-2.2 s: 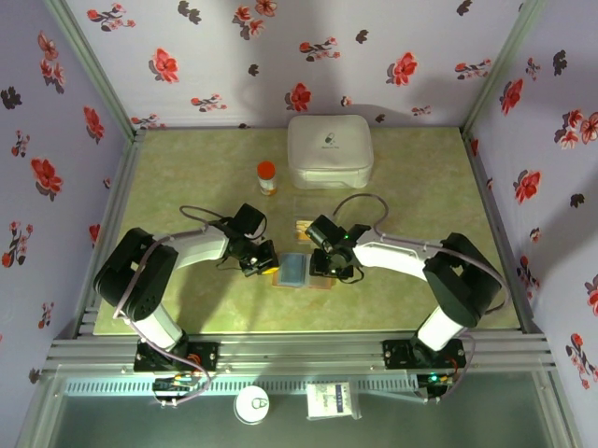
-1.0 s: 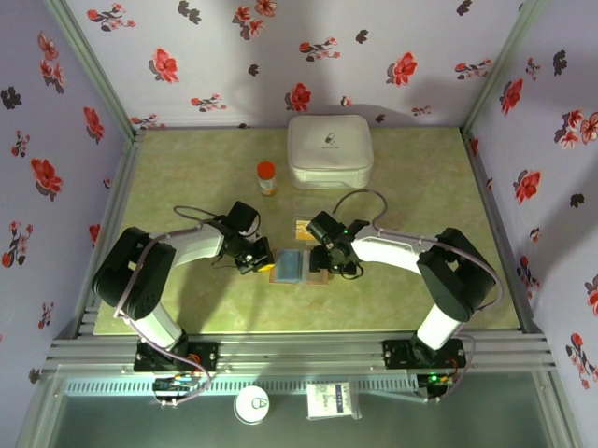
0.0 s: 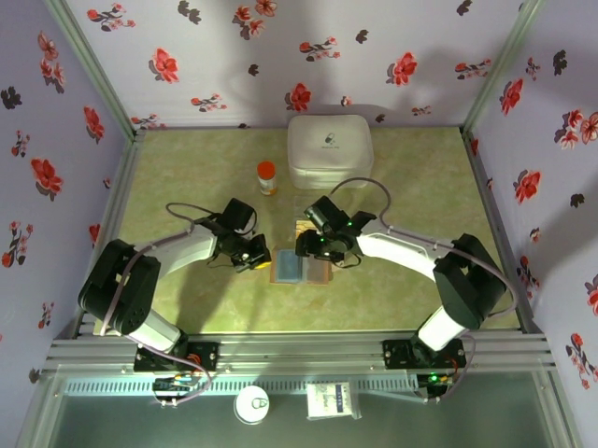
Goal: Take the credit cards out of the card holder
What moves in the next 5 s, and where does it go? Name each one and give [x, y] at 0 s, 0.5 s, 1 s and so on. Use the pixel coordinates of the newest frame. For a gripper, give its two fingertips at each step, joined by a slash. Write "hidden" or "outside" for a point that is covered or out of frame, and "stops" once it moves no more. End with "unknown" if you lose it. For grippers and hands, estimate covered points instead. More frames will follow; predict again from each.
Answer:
robot's left gripper: [269, 263]/[269, 263] [271, 267]/[271, 267] [270, 268]/[270, 268] [269, 268]/[269, 268] [275, 259]/[277, 258] [285, 262]/[289, 260] [291, 262]/[294, 261] [289, 261]/[290, 260] [278, 260]/[280, 259] [281, 260]/[288, 256] [288, 260]/[294, 256]
robot's right gripper: [302, 251]/[320, 254] [285, 257]/[296, 260] [288, 262]/[299, 264] [293, 262]/[303, 265] [297, 263]/[305, 265] stops

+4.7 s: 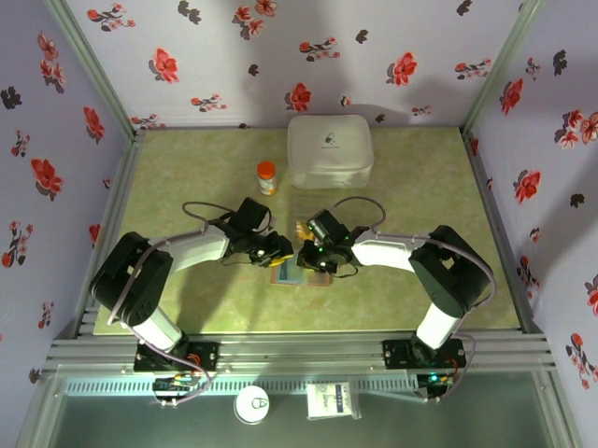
robot's left gripper: [285, 259]/[292, 255] [290, 260]/[294, 257] [300, 257]/[308, 253] [309, 260]/[320, 255] [313, 260]/[326, 254] [306, 251]/[315, 247] [278, 258]/[285, 254] [275, 265]/[282, 262] stops
robot's right gripper: [301, 263]/[306, 265] [301, 260]/[306, 262] [314, 252]/[320, 254] [326, 253]/[337, 257] [330, 254]/[345, 260] [323, 256]/[332, 260] [300, 253]/[308, 256] [297, 253]/[305, 255] [294, 259]/[302, 261] stops

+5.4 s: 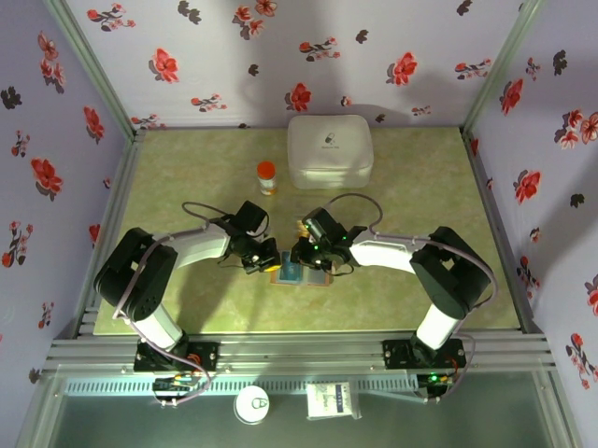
blue credit card: [290, 266] [291, 266] [295, 266] [296, 266] [296, 267] [296, 267] [296, 267] [296, 267] [302, 265] [308, 264] [312, 256]
robot's right gripper: [294, 259]/[300, 261] [297, 262]/[303, 264] [302, 260]/[309, 262] [303, 259]/[309, 261] [305, 263]/[311, 264] [304, 262]/[309, 264] [303, 263]/[307, 265] [301, 264]/[304, 265] [306, 262]/[307, 262] [315, 261]/[315, 261] [319, 251]/[319, 251]

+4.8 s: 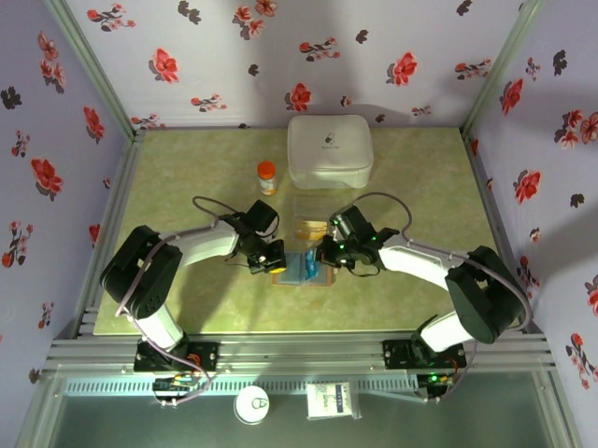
blue credit card: [311, 263] [313, 245] [314, 227] [316, 209] [315, 211] [313, 213] stops
robot's left gripper: [284, 269]/[284, 269] [283, 261]/[283, 261] [274, 261]/[274, 261] [269, 260]/[270, 259] [268, 259]/[268, 258] [266, 262]/[267, 262] [266, 262]/[267, 262] [266, 262]/[267, 262] [267, 262]/[267, 262] [269, 256]/[269, 256] [270, 246]/[270, 246]
robot's right gripper: [318, 258]/[318, 258] [323, 238]/[323, 238] [321, 224]/[321, 223] [315, 205]/[316, 205] [312, 204]/[312, 204] [309, 208]/[309, 208] [306, 211]/[306, 211] [310, 212]/[312, 207] [313, 199]/[313, 199] [309, 208]/[309, 208] [298, 217]/[298, 217]

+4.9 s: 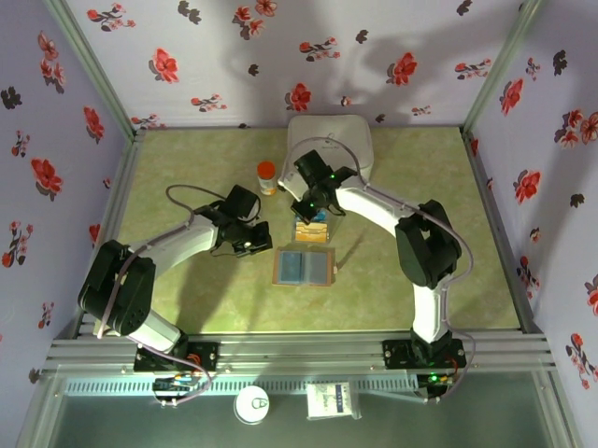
robot's left gripper: [269, 247]/[269, 247] [268, 248]/[268, 248] [275, 248]/[275, 248] [277, 258]/[277, 258] [275, 266]/[275, 266] [274, 270]/[274, 270] [275, 268]/[275, 268] [275, 270]/[275, 270] [274, 271]/[274, 271] [272, 272]/[272, 272] [281, 261]/[282, 261]
robot's right gripper: [298, 211]/[298, 211] [308, 216]/[308, 216] [309, 227]/[309, 227] [299, 249]/[306, 249] [297, 254]/[306, 255] [294, 260]/[303, 262] [292, 260]/[301, 262] [289, 261]/[298, 263] [292, 263]/[301, 264] [295, 264]/[304, 265] [296, 265]/[305, 267]

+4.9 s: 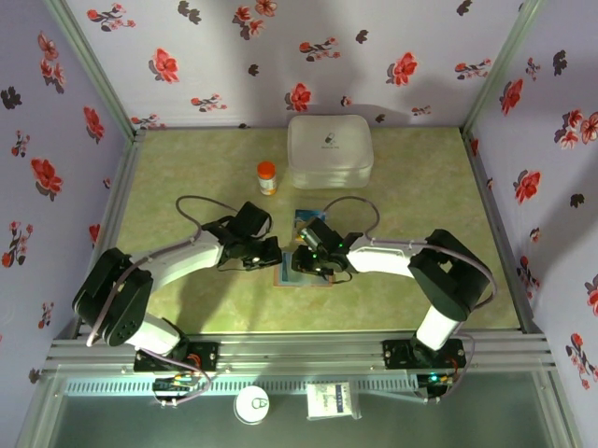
robot's left gripper: [279, 261]/[280, 261] [287, 264]/[290, 263] [285, 264]/[292, 261] [285, 266]/[292, 263] [291, 263]/[295, 262] [305, 257]/[312, 255] [315, 262]/[326, 258] [310, 255]/[321, 251] [276, 262]/[285, 259] [275, 270]/[283, 267] [275, 273]/[283, 270]
robot's right gripper: [296, 265]/[305, 266] [297, 264]/[304, 266] [299, 263]/[305, 265] [300, 262]/[305, 265] [301, 261]/[307, 264] [321, 245]/[330, 248] [332, 247]/[342, 251] [331, 249]/[341, 253] [314, 247]/[325, 251] [305, 248]/[315, 251] [303, 249]/[313, 252]

